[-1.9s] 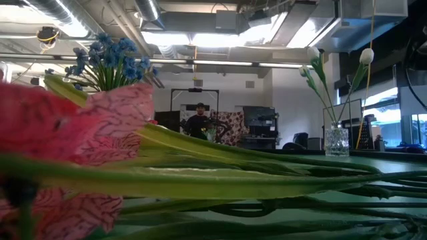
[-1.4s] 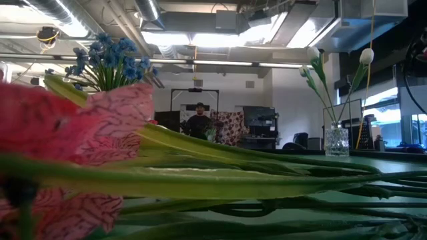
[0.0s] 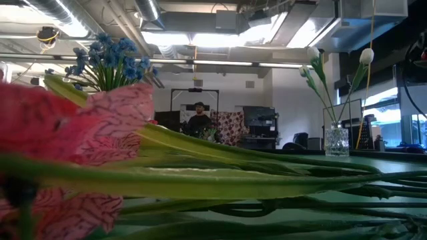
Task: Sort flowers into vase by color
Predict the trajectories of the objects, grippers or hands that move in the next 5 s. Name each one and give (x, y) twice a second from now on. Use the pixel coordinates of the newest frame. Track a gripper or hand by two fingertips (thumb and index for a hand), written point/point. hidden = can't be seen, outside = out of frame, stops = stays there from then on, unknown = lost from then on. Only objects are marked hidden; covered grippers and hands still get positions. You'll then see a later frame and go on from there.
pink flower bunch with green stems: (153, 167) (153, 167) (153, 167) (153, 167) (153, 170) (160, 171) (250, 156) (250, 156) (266, 156) (278, 126) (300, 8)
robot's left gripper: outside outside outside outside (214, 48)/(271, 16) (195, 167)/(238, 154) (241, 109)/(265, 96) (245, 152)/(268, 136) (255, 162)/(270, 152) (275, 124)/(275, 124) outside

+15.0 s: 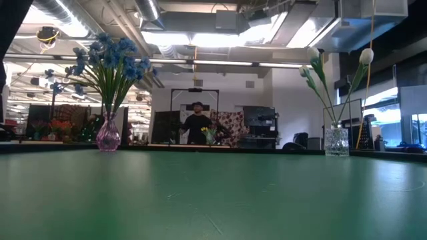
robot's left gripper: outside outside outside outside outside outside outside (123, 17)/(117, 7) (106, 20)/(95, 11) (111, 25)/(100, 16) (105, 45)/(94, 38)
robot's right gripper: outside outside outside outside (285, 1)/(285, 2) (280, 17)/(280, 18) (281, 3)/(281, 4) outside (279, 35)/(279, 36) (281, 50)/(281, 51) (282, 61)/(283, 62)

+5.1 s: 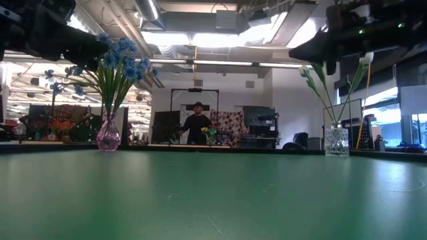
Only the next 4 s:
hand on the left: outside outside outside outside outside outside (72, 116)/(70, 121) (115, 134)/(113, 138) (137, 138)/(134, 144)
hand on the right: outside outside outside outside outside outside outside (148, 142)/(155, 145) (167, 141)/(172, 146)
robot's left gripper: (105, 45)/(94, 39) (103, 63)/(92, 58) (99, 71)/(86, 66) (93, 54)/(81, 49) (91, 41)/(78, 36) (93, 45)/(81, 38) (101, 51)/(91, 45) stops
robot's right gripper: (284, 55)/(284, 56) (299, 40)/(299, 41) (318, 48)/(318, 49) (326, 63)/(326, 64) (325, 71)/(325, 72) (325, 76)/(325, 77) stops

